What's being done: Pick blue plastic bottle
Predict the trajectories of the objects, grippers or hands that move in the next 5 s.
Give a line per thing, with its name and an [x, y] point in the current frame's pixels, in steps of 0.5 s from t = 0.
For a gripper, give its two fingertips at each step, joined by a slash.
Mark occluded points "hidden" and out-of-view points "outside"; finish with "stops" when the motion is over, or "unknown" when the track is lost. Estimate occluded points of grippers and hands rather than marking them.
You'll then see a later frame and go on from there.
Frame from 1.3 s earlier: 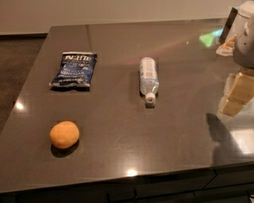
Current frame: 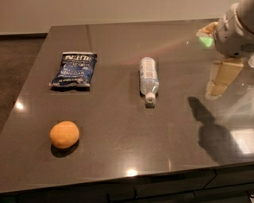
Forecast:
clear plastic bottle with blue label: [149, 79] [149, 79] [149, 79] [149, 79] [149, 79] [149, 79] [149, 79] [149, 79] [149, 79] [149, 76] [149, 72]
robot gripper: [197, 35]/[208, 98] [179, 34]/[202, 91] [161, 34]/[195, 84] [144, 44]/[187, 84] [132, 55]/[181, 86] [124, 65]/[177, 88] [121, 70]/[174, 87] [121, 72]/[173, 85] [125, 75]/[167, 85] [131, 72]/[164, 80] [137, 70]/[161, 76]

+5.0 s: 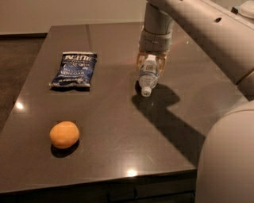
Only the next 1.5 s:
clear plastic bottle with blue label: [149, 72] [147, 59] [146, 47] [146, 39]
robot gripper: [137, 70]/[161, 76] [135, 57]/[158, 63] [133, 46]/[159, 53] [133, 38]/[160, 46]

